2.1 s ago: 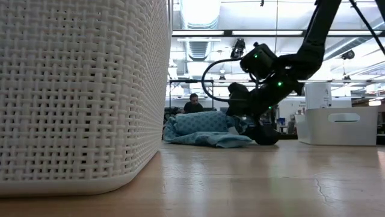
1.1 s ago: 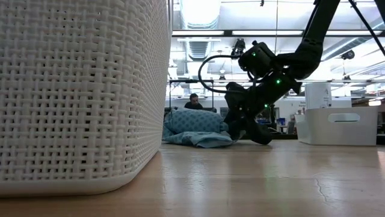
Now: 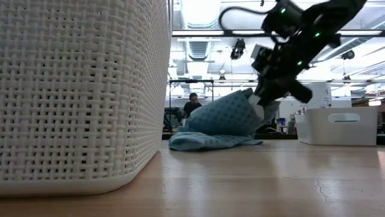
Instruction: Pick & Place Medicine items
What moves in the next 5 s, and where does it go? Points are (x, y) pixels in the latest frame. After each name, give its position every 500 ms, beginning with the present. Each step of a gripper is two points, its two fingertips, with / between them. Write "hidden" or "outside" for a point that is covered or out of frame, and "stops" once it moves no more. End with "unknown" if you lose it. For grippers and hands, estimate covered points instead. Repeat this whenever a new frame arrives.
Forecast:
black robot gripper: (254, 102)/(258, 105) (268, 101)/(272, 104) (265, 108)/(268, 112) (256, 94)/(260, 98) (245, 73)/(249, 79) (232, 81)/(240, 94) (225, 94)/(237, 103) (227, 99)/(242, 110) (231, 114)/(248, 121) (230, 124)/(247, 129) (231, 125)/(244, 129)

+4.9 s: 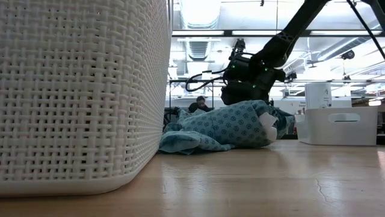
blue patterned hospital gown: (224, 128) (224, 127) (224, 126) (221, 124) (215, 112) (216, 97) (220, 86) (233, 68) (236, 66) (238, 65) (235, 64)
black robot gripper: (230, 125)/(245, 129) (232, 125)/(240, 128) (232, 125)/(237, 127) (231, 116)/(235, 118) (228, 90)/(231, 91) (229, 63)/(232, 65) (235, 45)/(239, 47) (242, 0)/(247, 2) outside outside outside

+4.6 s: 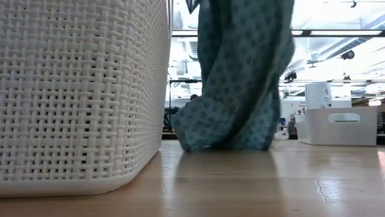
blue patterned hospital gown: (239, 65) (234, 64) (229, 63) (227, 63) stops

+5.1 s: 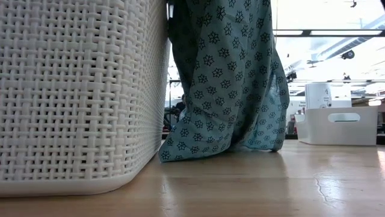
blue patterned hospital gown: (226, 64) (226, 64) (226, 64) (226, 64) (226, 64) (221, 66) (212, 68) (209, 66) (209, 60) (205, 49) (198, 35)
black robot gripper: outside outside outside outside (288, 42)/(281, 66) (264, 53)/(264, 63) (230, 56)/(233, 61) (212, 55)/(216, 56) (203, 39)/(207, 41) outside outside

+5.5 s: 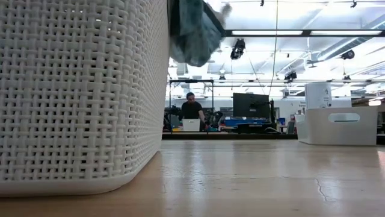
blue patterned hospital gown: (191, 21) (187, 18) (186, 16) (184, 13) (182, 10) stops

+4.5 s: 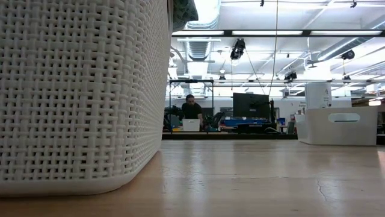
black robot gripper: outside outside (192, 22)/(196, 39) (169, 6)/(172, 14) outside outside outside outside outside outside outside

